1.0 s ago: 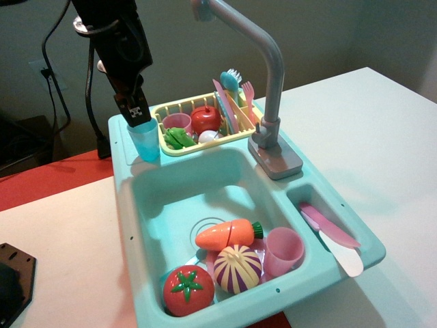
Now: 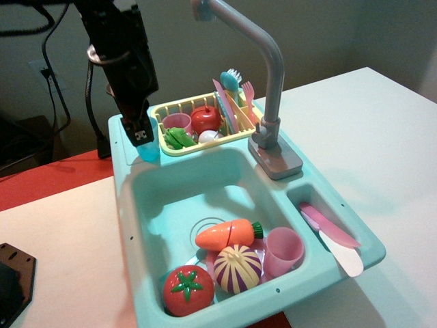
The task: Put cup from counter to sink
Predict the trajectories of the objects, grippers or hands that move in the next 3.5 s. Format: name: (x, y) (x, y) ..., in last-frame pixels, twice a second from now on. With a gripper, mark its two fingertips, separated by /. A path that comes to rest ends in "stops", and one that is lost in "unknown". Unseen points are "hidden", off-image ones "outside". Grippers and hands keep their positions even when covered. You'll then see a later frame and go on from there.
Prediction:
blue plastic cup: (145, 139) (143, 141) (141, 142) (143, 142) (170, 141) (186, 156) (189, 172) (190, 184)
black robot gripper: (143, 143)/(137, 123) (144, 149)/(138, 129) (144, 154)/(139, 136) (147, 157)/(143, 141) (169, 163)/(165, 147) (185, 183)/(181, 166) (191, 201)/(186, 182) (196, 215)/(190, 194)

